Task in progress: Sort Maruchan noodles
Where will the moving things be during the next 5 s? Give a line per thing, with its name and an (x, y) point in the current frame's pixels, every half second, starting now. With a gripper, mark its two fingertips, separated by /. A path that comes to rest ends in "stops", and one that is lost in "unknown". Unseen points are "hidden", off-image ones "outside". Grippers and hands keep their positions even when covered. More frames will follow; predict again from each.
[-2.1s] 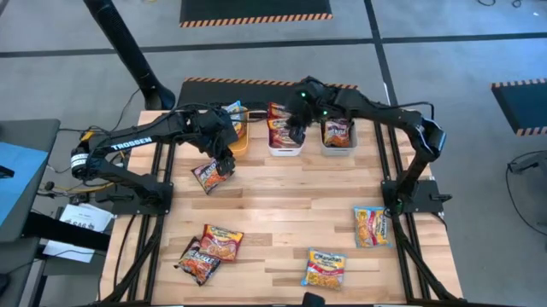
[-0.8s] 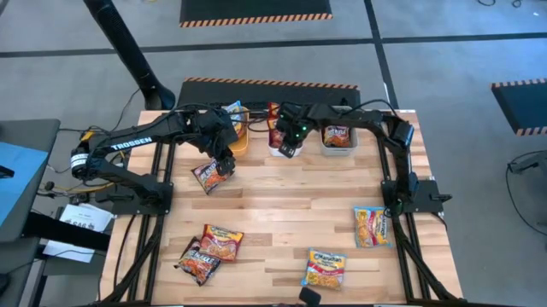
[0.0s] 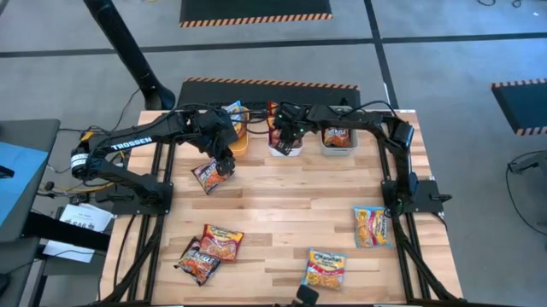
robot's left gripper: (233, 154)/(235, 159) (231, 156)/(233, 160) (220, 169)/(222, 174) (211, 186)/(212, 191) (207, 197)/(208, 203) (196, 219)/(198, 225) (184, 242)/(189, 251) (196, 258)/(202, 266) (198, 263)/(205, 270) (196, 263)/(202, 269) (199, 266)/(199, 267)
robot's right gripper: (282, 139)/(285, 134) (282, 135)/(285, 131) (291, 140)/(293, 135) (311, 159)/(312, 154) (310, 183)/(310, 177) (311, 196)/(310, 189) stops

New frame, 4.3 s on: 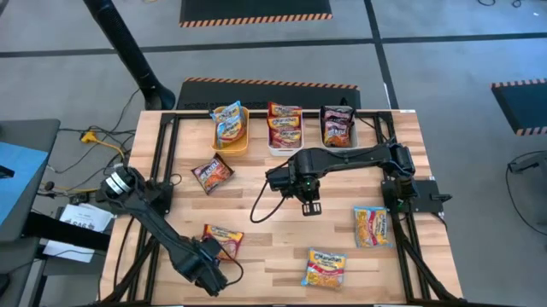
black and orange noodle packet: hidden hidden hidden hidden hidden (222, 227) (237, 214) (252, 200) (255, 197) (256, 195) (260, 188)
red Maruchan noodle packet: (221, 243) (222, 241) (223, 240) (223, 237) (224, 233) stops
robot's left gripper: (197, 262)/(204, 269) (197, 265)/(201, 269) (197, 267)/(197, 267) (198, 265)/(198, 265) (206, 240)/(206, 240) (226, 222)/(226, 222) (243, 206)/(243, 206) (253, 196)/(253, 196) (256, 192)/(256, 192) (255, 192)/(255, 192) (258, 186)/(258, 186)
robot's right gripper: (311, 196)/(310, 190) (311, 196)/(310, 190) (311, 196)/(310, 190) (311, 195)/(310, 188) (316, 183)/(316, 176) (325, 171)/(325, 164) (332, 179)/(333, 173) (328, 191)/(330, 186) (313, 205)/(315, 201) (299, 198)/(301, 194) (293, 178)/(297, 176)

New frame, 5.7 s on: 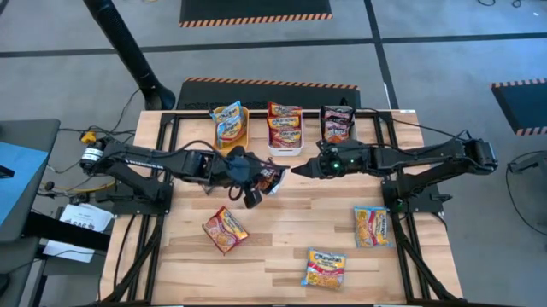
black and orange noodle packet: (268, 177) (271, 180) (275, 180) (280, 182) (281, 182) (281, 183) (280, 185) (280, 188) (281, 190) (286, 190) (299, 186)
robot's left gripper: (265, 176)/(265, 176) (269, 177)/(269, 177) (273, 178)/(273, 178) (277, 181)/(277, 181) (280, 180)/(280, 180) (283, 179)/(283, 179) (283, 179)/(283, 179) (283, 180)/(283, 180) (283, 183)/(283, 183) stops
robot's right gripper: (291, 170)/(294, 171) (291, 166)/(295, 167) (293, 170)/(298, 171) (293, 175)/(298, 176) (295, 180)/(301, 181) (293, 178)/(299, 179) (287, 183)/(290, 183) (288, 185)/(289, 185) (292, 190)/(293, 189) (296, 191)/(297, 190) (309, 186)/(310, 185)

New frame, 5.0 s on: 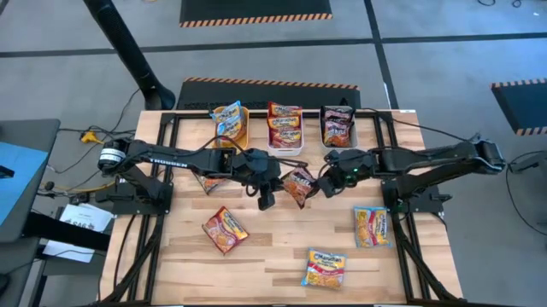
black and orange noodle packet: (299, 186) (316, 155) (328, 130) (336, 131) (336, 133) (337, 134) stops
robot's left gripper: (283, 183)/(284, 187) (280, 198)/(281, 203) (279, 208)/(279, 212) (278, 208)/(278, 213) stops
robot's right gripper: (309, 186)/(310, 185) (328, 160)/(329, 159) (338, 135)/(339, 134) (345, 133)/(346, 132) (348, 130)/(349, 128) (344, 130)/(345, 128) (343, 135)/(344, 131) (348, 135)/(351, 128) (339, 134)/(344, 128) (335, 148)/(340, 141) (340, 147)/(345, 141)

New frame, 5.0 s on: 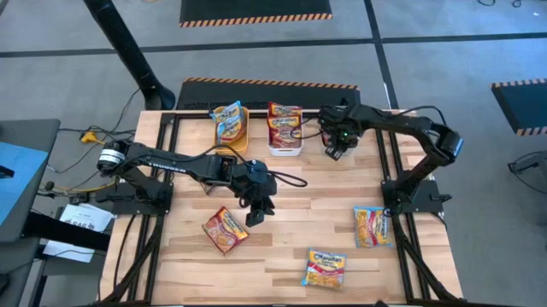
robot's left gripper: (274, 208)/(274, 213) (274, 208)/(274, 213) (274, 208)/(274, 213) (269, 207)/(269, 212) (243, 208)/(244, 213) (227, 213)/(227, 219) (227, 207)/(228, 212) (236, 205)/(236, 210) stops
robot's right gripper: (340, 147)/(345, 141) (340, 143)/(344, 139) (343, 144)/(347, 140) (343, 147)/(347, 143) (347, 173)/(351, 168) (351, 200)/(354, 194) (364, 228)/(368, 222) (372, 238)/(379, 232) (371, 236)/(383, 231) (369, 234)/(381, 231) (367, 230)/(379, 228)

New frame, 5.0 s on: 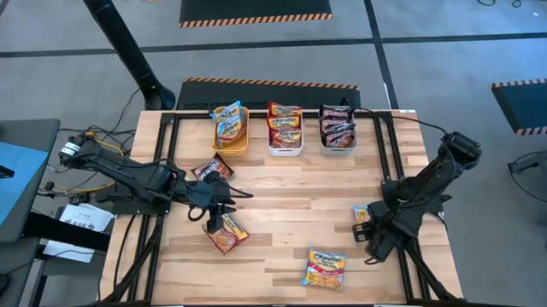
blue and yellow Maruchan noodle packet: (372, 227) (369, 225) (367, 224) (361, 222) (342, 219) (322, 214) (299, 196) (290, 179) stops
robot's left gripper: (236, 204)/(237, 209) (236, 202)/(237, 208) (236, 203)/(237, 208) (236, 201)/(237, 207) (238, 189)/(242, 196) (251, 185)/(255, 190) (256, 174)/(259, 176) (259, 169)/(262, 171) (270, 165)/(272, 168) (278, 166)/(280, 168) (282, 174)/(284, 176)
robot's right gripper: (367, 230)/(379, 228) (364, 227)/(376, 225) (368, 225)/(370, 225) (363, 227)/(363, 227) (344, 227)/(345, 227) (324, 218)/(324, 217) (303, 198)/(303, 198) (294, 180)/(294, 180) stops

